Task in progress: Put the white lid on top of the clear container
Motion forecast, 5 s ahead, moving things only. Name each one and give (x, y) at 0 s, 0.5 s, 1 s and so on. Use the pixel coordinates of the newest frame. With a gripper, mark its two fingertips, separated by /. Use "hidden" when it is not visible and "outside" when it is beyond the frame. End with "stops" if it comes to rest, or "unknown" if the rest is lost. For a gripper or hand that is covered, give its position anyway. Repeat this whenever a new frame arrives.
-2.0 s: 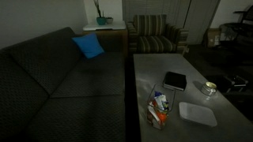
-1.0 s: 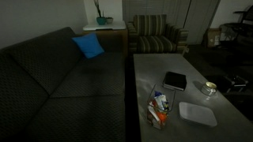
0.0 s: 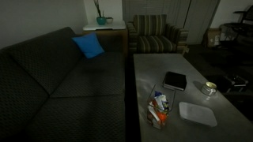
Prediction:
gripper: outside outside outside outside outside outside/(251, 48) (236, 70)/(217, 73) (231, 70)/(213, 73) (205, 76)/(190, 78) (195, 96)/(185, 100) (195, 106)/(185, 110)

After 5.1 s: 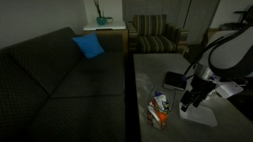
white lid: (198, 114) (198, 114) (198, 114) (198, 114) (197, 111) (197, 112) (198, 113) (199, 113) (197, 114) (198, 114) (201, 110)
gripper: (194, 106)/(184, 110) (194, 106)/(184, 110) (194, 106)/(184, 110) (200, 106)/(190, 112) (198, 107)/(186, 111) (198, 107)/(185, 109) (201, 108)/(186, 111) (202, 109)/(187, 111) (200, 110)/(191, 110) stops

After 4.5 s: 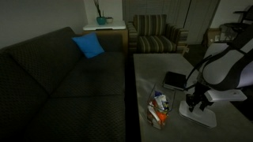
white lid: (198, 114) (201, 111) (205, 107) (208, 103) (210, 93) (207, 85) (198, 81) (194, 76) (191, 71) (167, 57) (158, 67)
gripper: (200, 110)/(191, 111) (200, 110)/(192, 111) (203, 108)/(194, 109) (209, 98)/(200, 100) (211, 88)/(203, 92) (205, 78)/(200, 84) (196, 75)/(194, 82) (196, 75)/(194, 82) (188, 63)/(188, 70) (165, 51)/(167, 57) (154, 63)/(157, 69)

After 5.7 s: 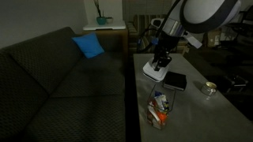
white lid: (156, 69) (156, 76) (155, 86) (159, 93) (164, 97) (165, 99) (164, 98) stops
gripper: (154, 64)/(156, 70) (153, 70)/(157, 76) (152, 78)/(155, 85) (156, 85)/(160, 93) (160, 87)/(165, 94) (160, 90)/(165, 98) (160, 90)/(165, 98) (162, 88)/(171, 101) (163, 83)/(169, 97) (164, 88)/(166, 96) (165, 92)/(165, 92)

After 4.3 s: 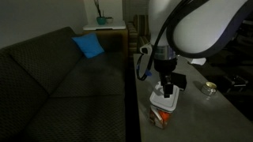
gripper: (163, 85)/(167, 96) (166, 91)/(166, 95) (165, 91)/(165, 91) (165, 92)/(165, 93) (165, 94)/(165, 94) (166, 94)/(166, 94) (171, 94)/(171, 94) (171, 93)/(171, 93) (170, 89)/(170, 90) (170, 88)/(170, 91) (170, 83)/(169, 93)

